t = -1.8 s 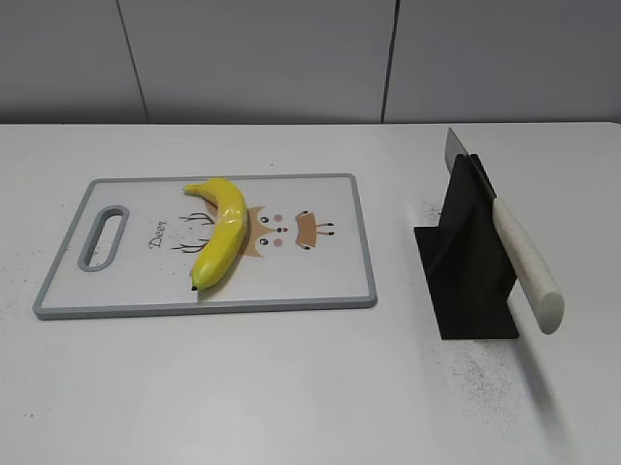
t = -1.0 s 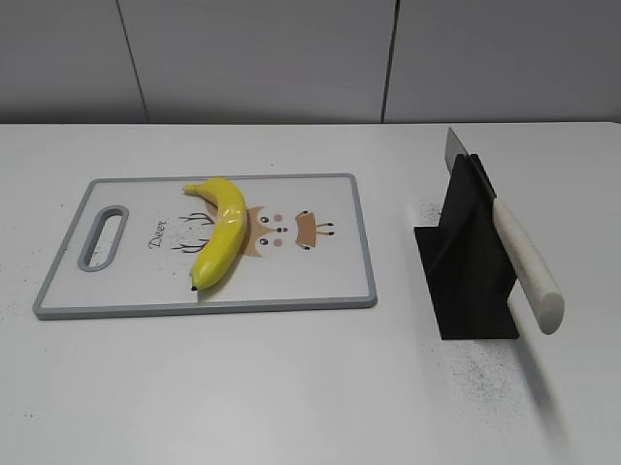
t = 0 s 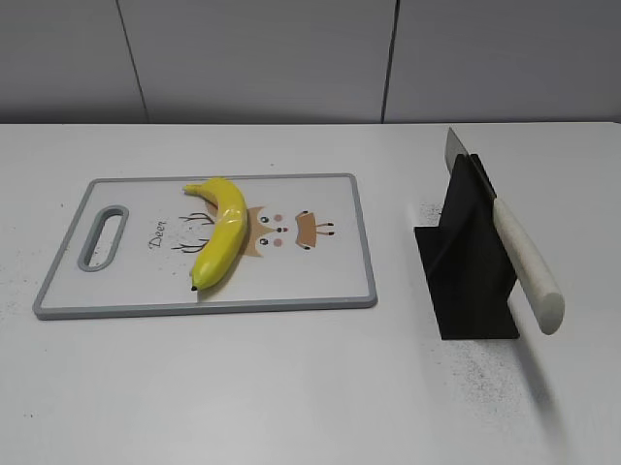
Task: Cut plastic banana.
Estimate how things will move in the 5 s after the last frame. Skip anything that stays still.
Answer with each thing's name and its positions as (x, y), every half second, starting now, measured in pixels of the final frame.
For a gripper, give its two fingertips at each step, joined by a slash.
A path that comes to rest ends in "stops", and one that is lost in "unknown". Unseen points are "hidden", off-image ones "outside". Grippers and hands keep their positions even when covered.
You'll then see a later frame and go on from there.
white-handled knife: (506, 235) (506, 235) (506, 235) (506, 235) (507, 235) (514, 228) (527, 199) (506, 150) (435, 114) (365, 79) (315, 93)
robot's left gripper: outside outside outside outside outside outside outside outside outside outside (46, 33)/(75, 89)
robot's right gripper: outside outside (550, 235)/(619, 228) (502, 273)/(564, 270) (496, 287)/(532, 286) (505, 286)/(524, 286) (526, 259)/(546, 260) (526, 175)/(546, 175) (494, 131)/(508, 124) (428, 106)/(436, 95) (377, 124)/(378, 113)

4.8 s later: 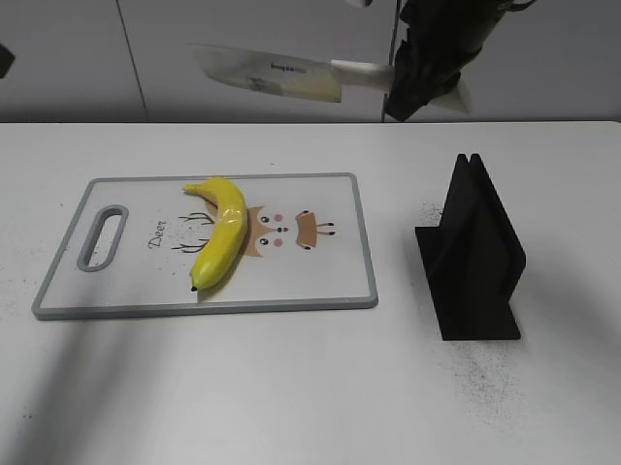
white-handled knife: (328, 78) (301, 109) (273, 139) (261, 156) (262, 160) (264, 165) (263, 142) (265, 102) (281, 102) (337, 112) (391, 116)
robot's left gripper: outside/(7, 75) (128, 60)/(137, 117) (166, 131)/(163, 177) (168, 163)/(167, 167) (192, 189)/(192, 190) (201, 211)/(201, 212) (168, 138)/(168, 138) (164, 111)/(164, 119) (158, 16)/(181, 77) outside/(10, 105) outside
robot's right gripper: (395, 114)/(400, 104) (353, 153)/(353, 142) (328, 170)/(328, 160) (328, 170)/(328, 159) (337, 180)/(336, 169) (341, 212)/(340, 202) (339, 148)/(338, 136) (342, 130)/(341, 118) (349, 137)/(350, 126) (381, 148)/(391, 141) (393, 147)/(409, 145)

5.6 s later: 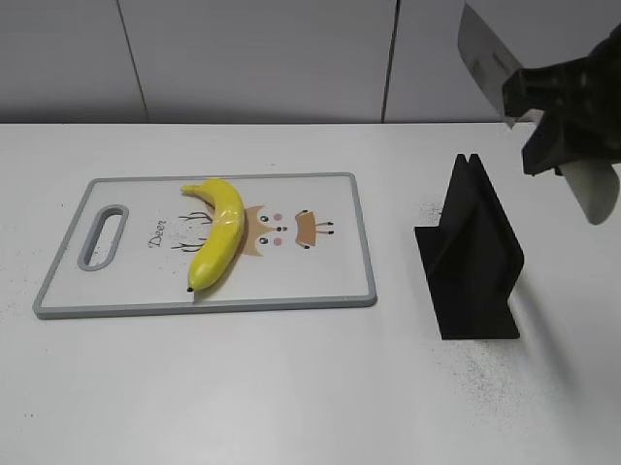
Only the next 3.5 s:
white-handled knife: (539, 119) (549, 194) (530, 208) (516, 228) (507, 240) stops
robot's right gripper: (534, 161)/(556, 162) (547, 236)/(569, 237) (523, 249)/(544, 250) (505, 265)/(525, 266) (482, 230)/(563, 227) outside outside outside

